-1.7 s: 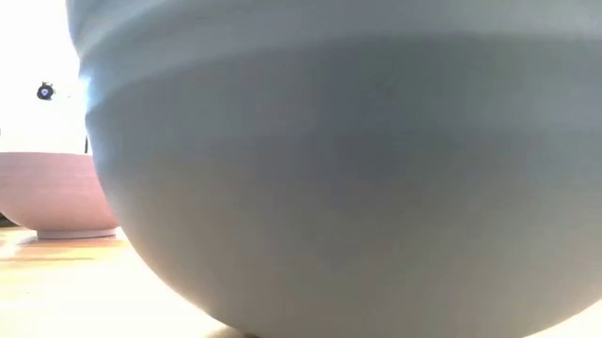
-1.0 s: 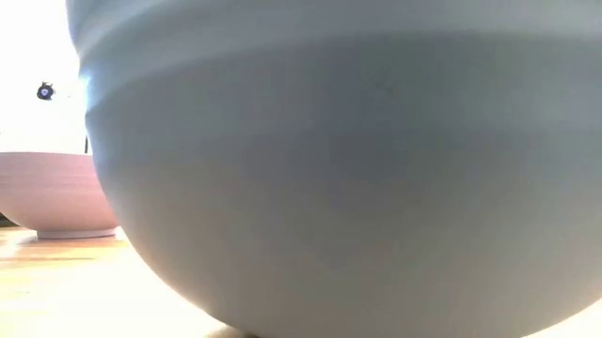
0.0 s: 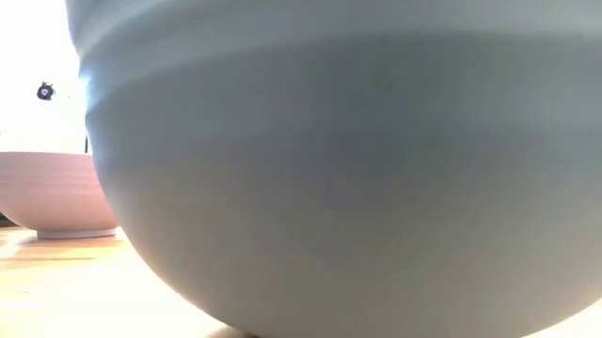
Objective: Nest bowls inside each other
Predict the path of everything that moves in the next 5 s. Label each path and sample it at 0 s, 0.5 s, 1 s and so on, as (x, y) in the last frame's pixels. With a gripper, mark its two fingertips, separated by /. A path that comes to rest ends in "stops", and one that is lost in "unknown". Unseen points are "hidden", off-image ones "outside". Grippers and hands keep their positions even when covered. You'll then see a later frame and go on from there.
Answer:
robot gripper: outside outside outside outside (109, 117)/(130, 108) (77, 158)/(93, 156) (58, 183)/(71, 185) outside outside outside outside

